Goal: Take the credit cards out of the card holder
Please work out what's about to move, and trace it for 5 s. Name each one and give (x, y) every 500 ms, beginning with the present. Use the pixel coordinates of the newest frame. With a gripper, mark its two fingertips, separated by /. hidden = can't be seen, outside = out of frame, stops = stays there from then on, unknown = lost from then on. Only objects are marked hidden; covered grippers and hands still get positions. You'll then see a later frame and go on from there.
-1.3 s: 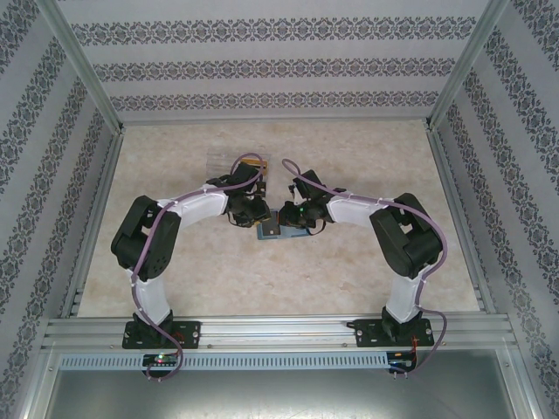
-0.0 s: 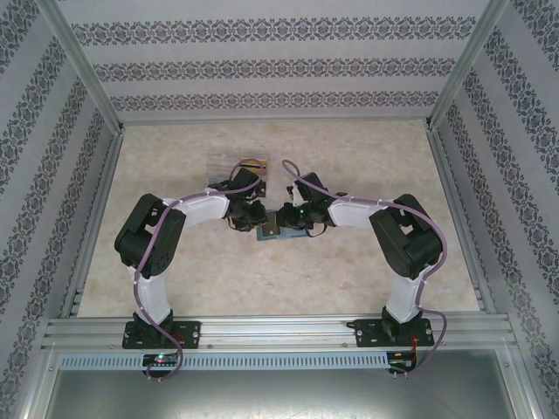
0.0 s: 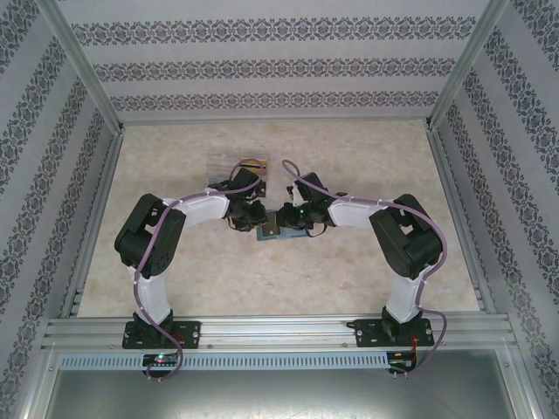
black credit card: (271, 223) (271, 223) (271, 223) (272, 223) (274, 223) (275, 222) (279, 216) (277, 199) (264, 178) (260, 173) (259, 173)
robot's left gripper: (261, 223)/(265, 222) (261, 224)/(265, 222) (261, 224)/(265, 222) (261, 223)/(267, 220) (261, 223)/(266, 221) (261, 223)/(265, 222) (261, 222)/(268, 219) (245, 199)/(265, 187) (253, 186)/(263, 175) (260, 172)/(262, 170) (259, 170)/(260, 169)
robot's right gripper: (276, 222)/(280, 223) (276, 223)/(280, 224) (277, 224)/(279, 224) (281, 222)/(281, 223) (280, 222)/(284, 223) (279, 223)/(280, 223) (288, 216)/(289, 216) (289, 205)/(290, 205) (271, 177)/(271, 177) (267, 175)/(267, 175) (262, 174)/(263, 176)

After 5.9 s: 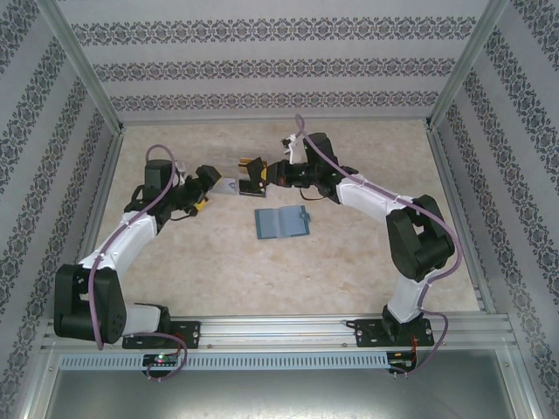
black credit card: (256, 171) (253, 170) (248, 180) (250, 184) stops
robot's left gripper: (208, 196)/(221, 175) (185, 215)/(203, 193) (185, 218)/(203, 197) (186, 219)/(204, 198) (187, 219)/(205, 199) (187, 220)/(205, 199) (193, 221)/(211, 201) (241, 220)/(255, 211) (260, 225)/(265, 222) (264, 224)/(265, 224) (254, 215)/(269, 209)
robot's right gripper: (262, 175)/(262, 175) (259, 167)/(259, 166) (252, 177)/(252, 177) (254, 180)/(254, 179) (254, 180)/(254, 179) (254, 184)/(255, 179) (264, 185)/(275, 174) (292, 219)/(306, 218) (293, 226)/(304, 227) (289, 227)/(293, 227) (285, 207)/(299, 207)

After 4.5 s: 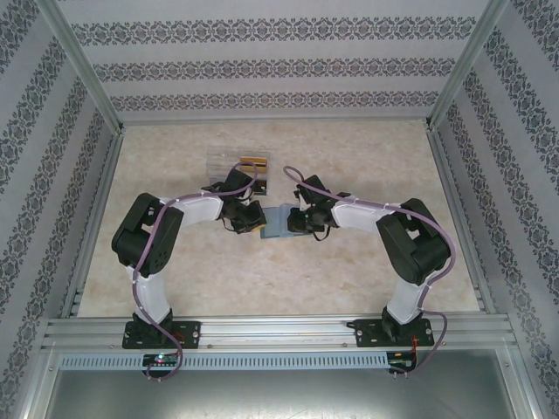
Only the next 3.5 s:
robot's left gripper: (264, 224)/(265, 224) (255, 216)/(269, 210) (179, 192)/(207, 178) (142, 209)/(174, 199) (152, 203)/(183, 198) (162, 199)/(191, 196) stops
robot's right gripper: (289, 227)/(293, 227) (285, 208)/(299, 208) (345, 173)/(378, 176) (382, 198)/(414, 207) (366, 190)/(397, 193) (363, 187)/(394, 187) stops

